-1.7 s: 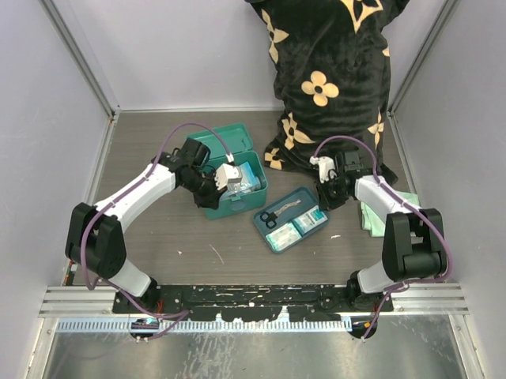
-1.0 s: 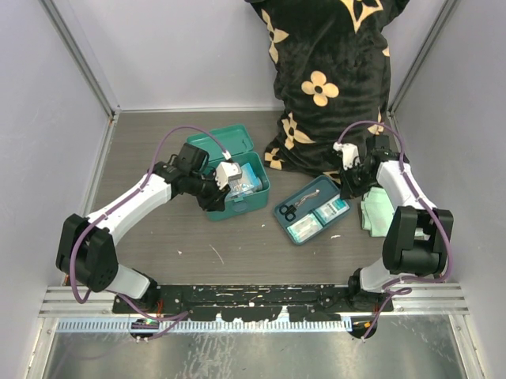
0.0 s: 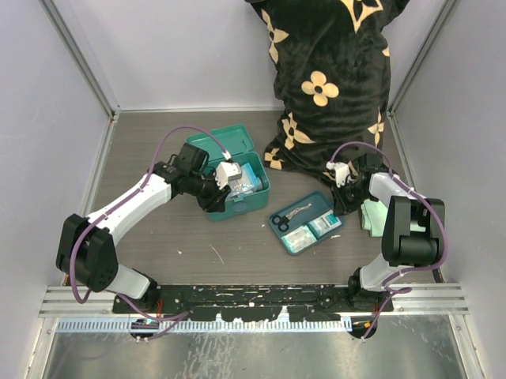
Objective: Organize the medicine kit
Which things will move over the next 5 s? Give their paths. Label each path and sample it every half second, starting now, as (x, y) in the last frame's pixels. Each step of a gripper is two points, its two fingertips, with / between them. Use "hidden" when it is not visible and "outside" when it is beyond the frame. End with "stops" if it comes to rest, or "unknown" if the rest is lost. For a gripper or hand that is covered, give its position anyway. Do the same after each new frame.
blue tray with scissors and packets: (307, 223) (310, 219) (319, 197) (320, 176) (304, 163) (276, 163) (258, 165) (251, 165) (248, 167) (246, 169) (244, 172)
left gripper: (221, 212)/(225, 209) (222, 213)/(226, 211) (223, 214)/(227, 212) (223, 217)/(227, 215) (228, 204)/(235, 188) (228, 179)/(236, 164) (221, 166)/(227, 162) (216, 164)/(220, 161) (214, 166)/(218, 163) (211, 168)/(215, 165) (209, 172)/(212, 170)
right gripper: (334, 214)/(337, 216) (337, 209)/(340, 210) (347, 190)/(351, 191) (351, 173)/(354, 174) (336, 164)/(339, 166) (308, 165)/(311, 167) (290, 167)/(293, 169) (283, 168)/(286, 169) (280, 170)/(284, 171) (278, 172)/(282, 174) (276, 175)/(279, 177)

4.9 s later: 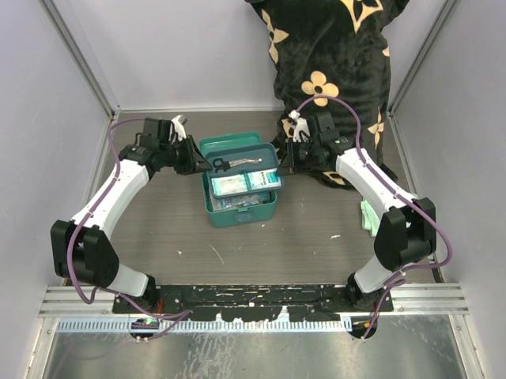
blue tray with scissors and packets: (244, 171) (239, 183) stops
left gripper: (210, 171)/(213, 168) (205, 184)/(207, 181) stops
right gripper: (277, 174)/(280, 175) (270, 185)/(274, 187) (270, 186)/(273, 187) (269, 186)/(272, 188) stops

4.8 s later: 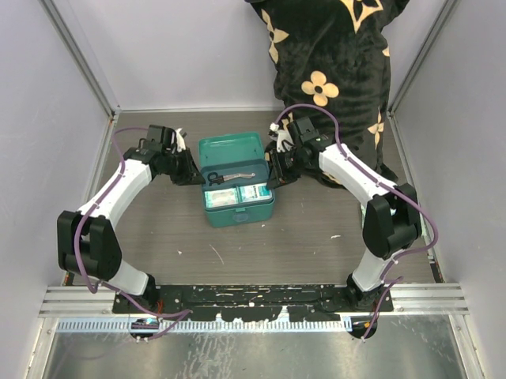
left gripper: (203, 184)/(206, 182) (203, 184)/(206, 182) (203, 183)/(207, 180) (201, 183)/(208, 178) (196, 183)/(209, 176) (194, 183)/(212, 174) (198, 181)/(216, 173) (204, 180)/(222, 172) (195, 163)/(215, 156) (199, 158)/(218, 151) (207, 158)/(223, 149)
right gripper: (266, 187)/(270, 189) (264, 186)/(268, 187) (262, 186)/(267, 185) (262, 183)/(268, 182) (262, 179)/(268, 178) (261, 176)/(267, 175) (262, 182)/(275, 180) (265, 190)/(285, 187) (278, 183)/(296, 185) (280, 184)/(299, 190) (273, 193)/(293, 199)

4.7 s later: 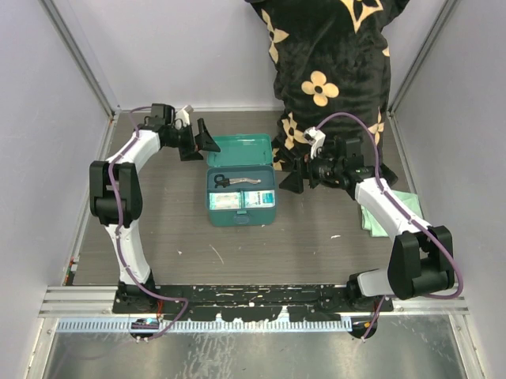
green medicine box with hinged lid: (241, 180) (242, 180) (244, 179) (245, 176) (246, 173) (246, 169) (246, 172) (245, 180) (245, 179) (246, 179) (247, 174)
left gripper: (203, 159)/(221, 151) (209, 158)/(224, 148) (213, 153)/(224, 144) (214, 149)/(223, 140) (216, 144)/(224, 136) (215, 141)/(222, 135) (215, 142)/(220, 139) (211, 148)/(216, 144) (207, 150)/(220, 144) (213, 154)/(230, 144) (215, 145)/(229, 137)
right gripper: (279, 186)/(299, 193) (270, 197)/(290, 202) stops

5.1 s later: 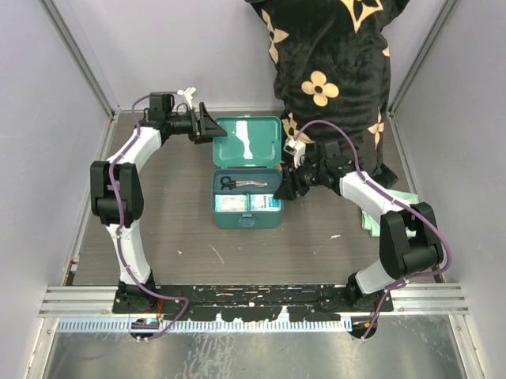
green medicine box with hinged lid: (247, 172) (247, 174) (247, 184) (247, 195) (247, 197) (246, 196) (242, 194) (236, 193) stops
left gripper: (215, 141)/(228, 134) (219, 142)/(225, 139) (214, 160)/(220, 157) (209, 180)/(215, 176) (204, 190)/(212, 186) (219, 169)/(228, 168) (220, 175)/(231, 175) (209, 185)/(222, 184) (202, 187)/(219, 181) (202, 196)/(220, 188) (202, 198)/(221, 186)
right gripper: (274, 197)/(289, 201) (276, 194)/(292, 198) (281, 195)/(301, 200) (286, 204)/(307, 211) (287, 221)/(306, 225) (276, 218)/(294, 225) (274, 206)/(289, 213) (272, 202)/(287, 210) (267, 220)/(286, 225) (254, 220)/(275, 222) (250, 217)/(271, 218)

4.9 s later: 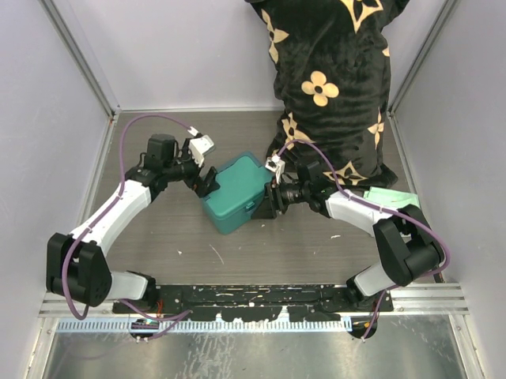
right gripper: (251, 217)/(271, 219) (249, 217)/(269, 218) (247, 215)/(267, 216) (246, 213)/(266, 216) (252, 214)/(273, 219) (245, 210)/(263, 214) (242, 207)/(259, 210) (243, 208)/(261, 211) (245, 208)/(263, 211) (248, 208)/(265, 212) (247, 203)/(263, 206)

